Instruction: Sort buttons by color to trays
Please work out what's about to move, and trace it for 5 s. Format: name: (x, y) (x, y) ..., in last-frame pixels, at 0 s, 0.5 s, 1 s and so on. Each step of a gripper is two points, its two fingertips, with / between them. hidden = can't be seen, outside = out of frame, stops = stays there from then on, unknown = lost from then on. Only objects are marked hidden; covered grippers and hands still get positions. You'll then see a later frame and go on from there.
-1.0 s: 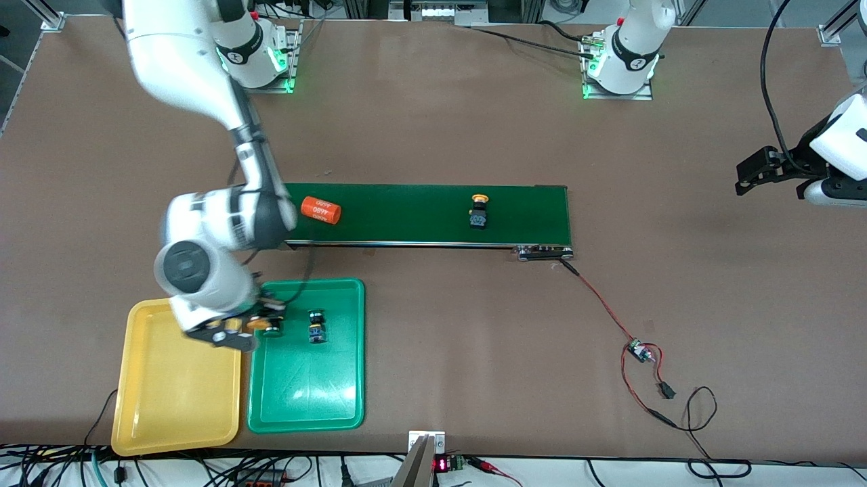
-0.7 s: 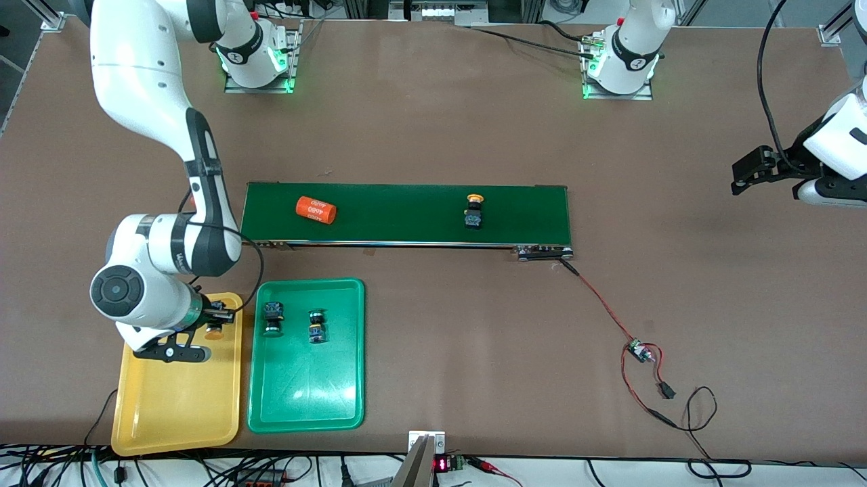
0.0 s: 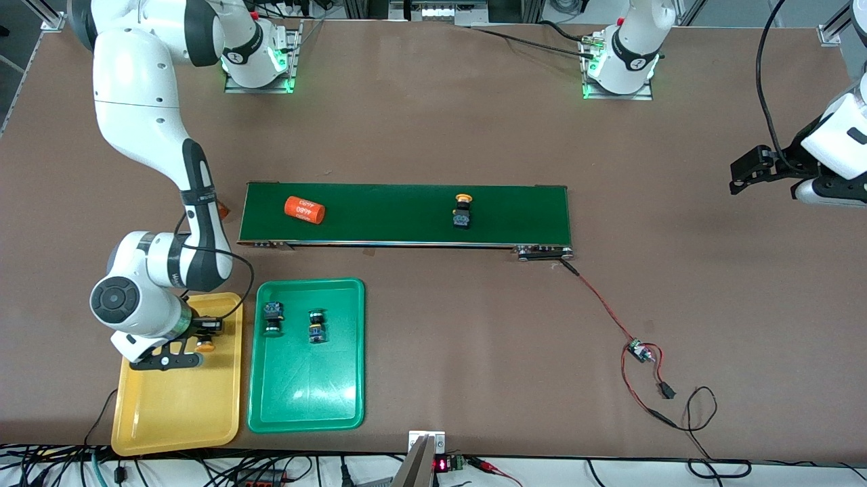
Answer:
yellow-capped black push button: (462, 211) hidden hidden hidden hidden hidden hidden (271, 289) (180, 305) (159, 323) (163, 329)
orange cylinder: (305, 210) (297, 210) (288, 210) (279, 210) (271, 210) (263, 209) (255, 208) hidden (236, 210) (226, 205) (231, 189)
robot's right gripper: (189, 332)/(214, 332) (218, 311)/(261, 310) (359, 235)/(400, 237) (401, 204)/(440, 208) (406, 218)/(442, 223) (415, 224)/(436, 228) (395, 251)/(411, 256) (265, 309)/(282, 312) (175, 325)/(194, 323) (145, 343)/(164, 337) (148, 349)/(165, 341)

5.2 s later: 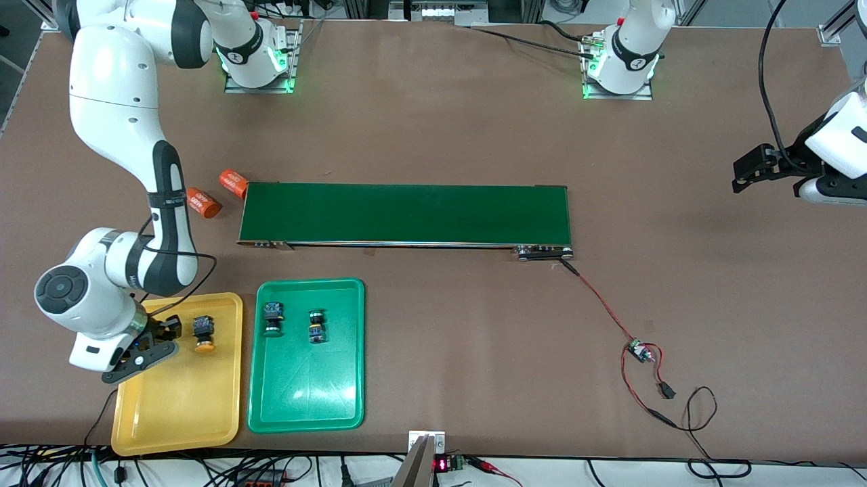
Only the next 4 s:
robot's right gripper: (153, 352)/(171, 344) (157, 357)/(183, 344) (145, 349)/(188, 331) (174, 295)/(220, 287) (94, 246)/(146, 246) (11, 217)/(63, 222) (17, 180)/(72, 183) (25, 168)/(79, 171) (22, 150)/(76, 154)

